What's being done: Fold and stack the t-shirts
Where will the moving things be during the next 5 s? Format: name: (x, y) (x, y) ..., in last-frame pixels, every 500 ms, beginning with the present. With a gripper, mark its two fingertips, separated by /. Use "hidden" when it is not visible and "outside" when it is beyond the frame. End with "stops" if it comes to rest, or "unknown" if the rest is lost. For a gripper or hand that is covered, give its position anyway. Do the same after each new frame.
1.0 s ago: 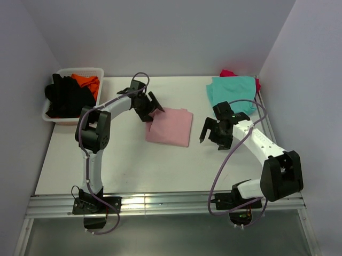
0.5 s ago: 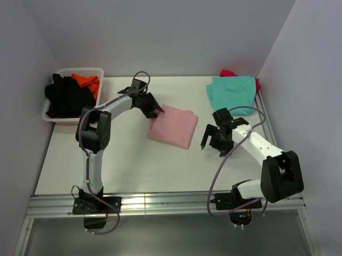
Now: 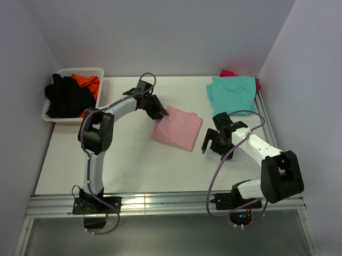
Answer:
folded pink t-shirt: (177, 129) (178, 129) (178, 130) (164, 122) (155, 123) (147, 124) (148, 123) (148, 123) (148, 122) (171, 104) (198, 99)
robot's left gripper: (164, 118)/(168, 114) (166, 119)/(170, 116) (170, 118)/(170, 118) (163, 111)/(163, 111) (143, 125)/(143, 125) (133, 125)/(136, 120) (137, 122)/(137, 122) (137, 122)/(137, 122) (136, 122)/(136, 122) (126, 126)/(131, 119) (126, 137)/(131, 131)
robot's right gripper: (204, 152)/(221, 159) (204, 154)/(221, 160) (205, 153)/(221, 160) (205, 153)/(221, 159) (205, 152)/(222, 159) (200, 137)/(216, 143) (169, 104)/(182, 111) (150, 115)/(163, 121) (155, 121)/(155, 121) (176, 97)/(176, 97) (202, 88)/(202, 88)

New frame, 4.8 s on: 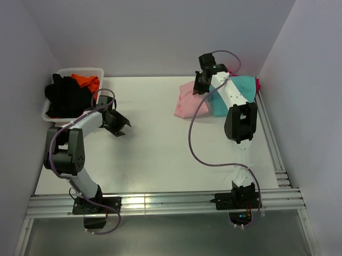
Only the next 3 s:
folded pink t-shirt: (191, 101) (212, 96) (229, 91) stops
robot's left gripper: (125, 133)/(130, 126) (127, 140)/(132, 134) (127, 133)/(132, 127) (122, 116)/(128, 111) (117, 105)/(125, 99) (113, 106)/(124, 99) (110, 103)/(121, 95)
robot's right gripper: (195, 94)/(196, 94) (233, 78)/(239, 81) (230, 90)/(244, 97) (219, 84)/(238, 91) (223, 92)/(242, 99) stops

